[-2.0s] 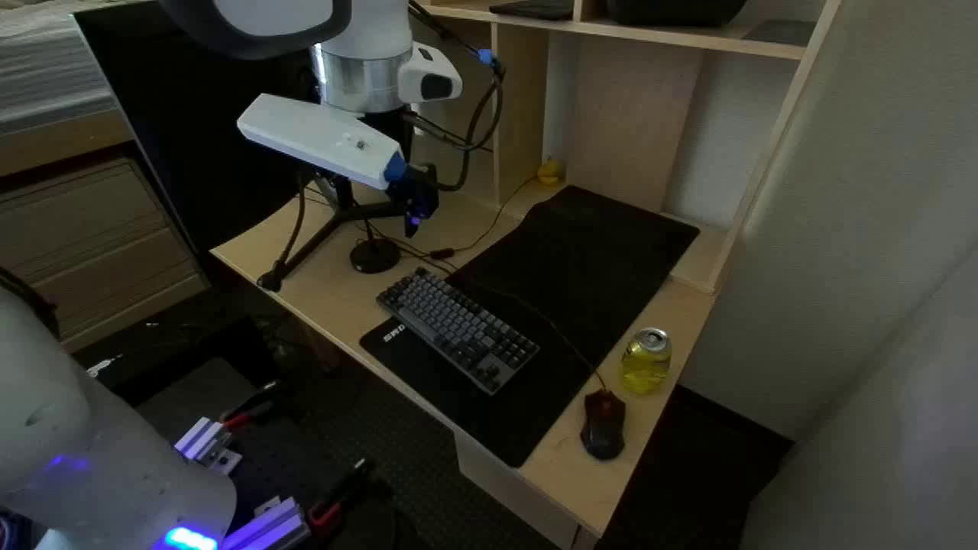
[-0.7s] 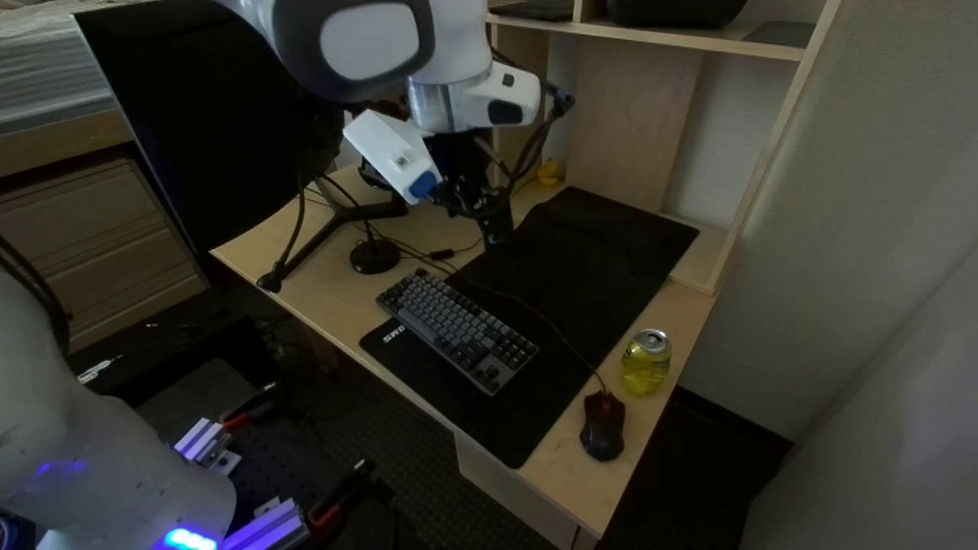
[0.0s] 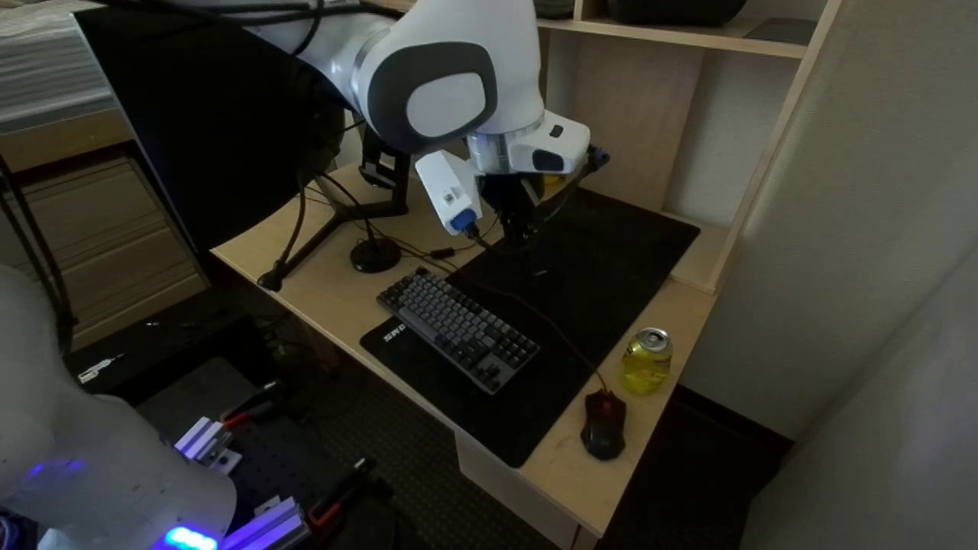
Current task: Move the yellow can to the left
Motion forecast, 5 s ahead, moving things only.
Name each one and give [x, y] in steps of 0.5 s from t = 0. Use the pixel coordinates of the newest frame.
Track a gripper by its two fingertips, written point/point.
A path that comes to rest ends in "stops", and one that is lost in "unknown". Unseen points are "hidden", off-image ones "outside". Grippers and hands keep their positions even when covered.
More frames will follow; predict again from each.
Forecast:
yellow can: [646, 361] [646, 361] [646, 361] [646, 361] [646, 361] [646, 361] [646, 361] [648, 360] [654, 357] [642, 290] [635, 271]
gripper: [541, 279]/[515, 244] [642, 337]/[629, 291] [672, 364]/[666, 317] [664, 360]/[676, 316] [671, 341]/[683, 297] [648, 354]/[658, 312] [638, 361]/[653, 321] [638, 371]/[651, 336] [643, 366]/[653, 340] [635, 294]/[644, 267] [633, 281]/[639, 253]

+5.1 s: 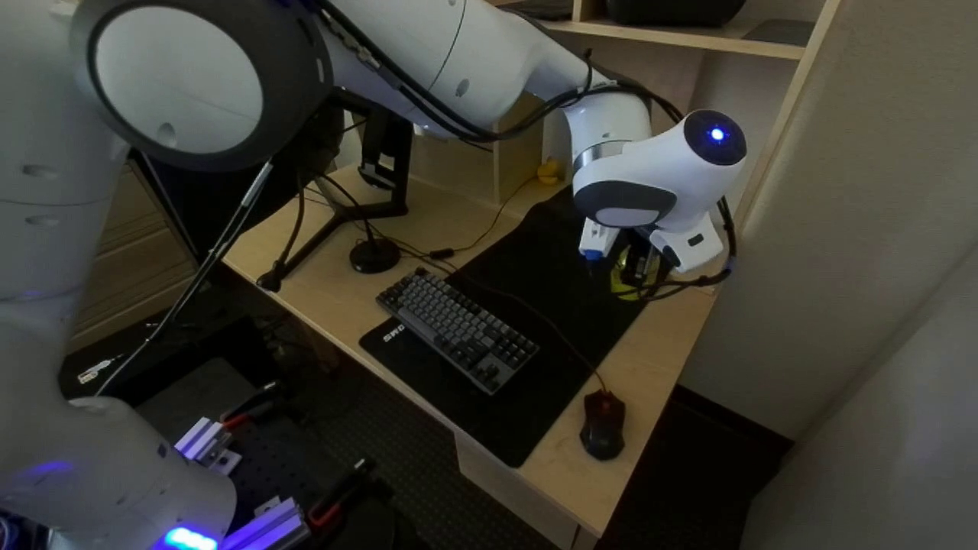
yellow can: [634, 270] [617, 263] [615, 260] [599, 252] [599, 252] [573, 245] [544, 237] [502, 219] [445, 192] [440, 195] [439, 207]
gripper: [628, 280]/[632, 252] [613, 275]/[608, 245] [614, 274]/[605, 245] [598, 268]/[585, 240] [599, 267]/[586, 239] [597, 270]/[582, 245] [540, 242]/[518, 225] [517, 236]/[494, 220] [447, 193]/[424, 179] [449, 198]/[425, 188] [438, 206]/[414, 202]

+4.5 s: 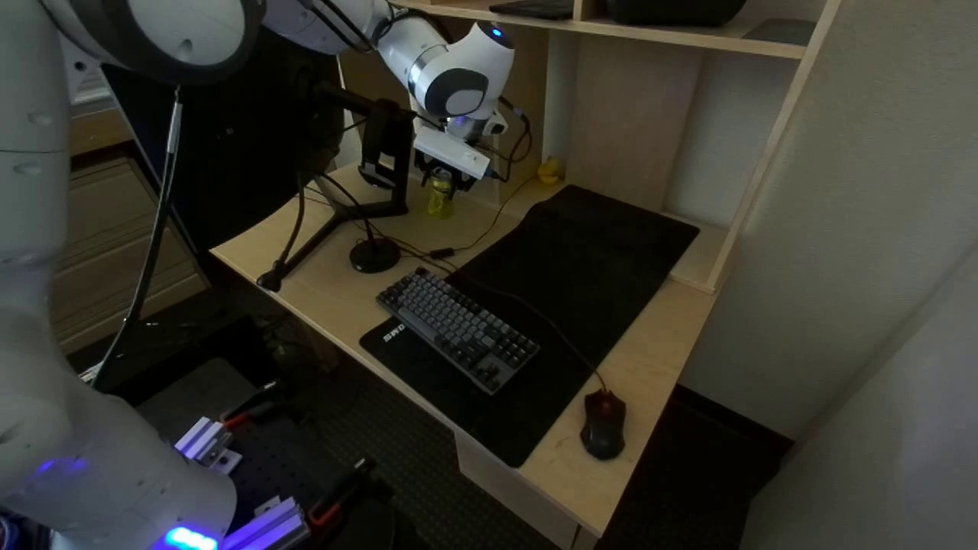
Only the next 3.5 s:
yellow can: [440, 194] [439, 206] [438, 218] [438, 227] stops
gripper: [451, 198]/[427, 187] [438, 207]/[414, 202] [443, 220]/[420, 216] [448, 223]/[425, 221] [449, 225]/[426, 223] [450, 227]/[427, 225] stops

